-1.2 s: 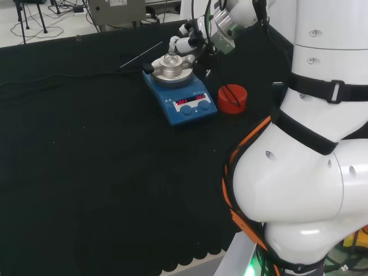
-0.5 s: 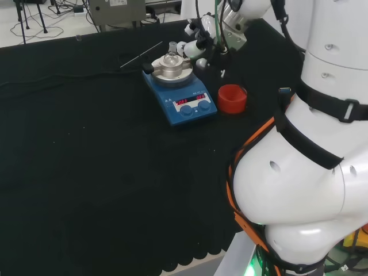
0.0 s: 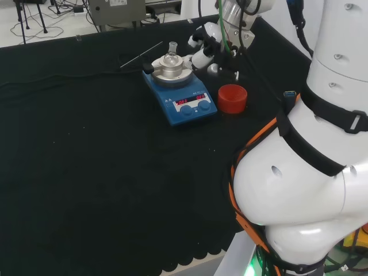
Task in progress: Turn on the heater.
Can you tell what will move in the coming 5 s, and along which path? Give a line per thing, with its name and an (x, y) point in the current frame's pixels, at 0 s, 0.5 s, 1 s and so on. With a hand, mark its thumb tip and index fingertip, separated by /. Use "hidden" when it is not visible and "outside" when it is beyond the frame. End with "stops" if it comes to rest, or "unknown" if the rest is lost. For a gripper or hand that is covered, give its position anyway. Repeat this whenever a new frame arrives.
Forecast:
five-fingered robot hand: (189, 61)/(191, 44) (192, 75)/(191, 53) (196, 83)/(191, 63) (200, 90)/(191, 71) (201, 96)/(190, 82) (203, 103)/(189, 92) (202, 107)/(188, 97) (201, 109)/(187, 100) (201, 112)/(187, 103) stops

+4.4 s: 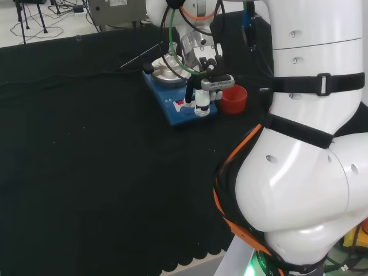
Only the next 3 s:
five-fingered robot hand: (202, 114)/(187, 105) (202, 114)/(187, 105) (202, 115)/(187, 105) (202, 115)/(187, 106) (200, 116)/(186, 106) (200, 113)/(185, 102) (201, 108)/(185, 98)

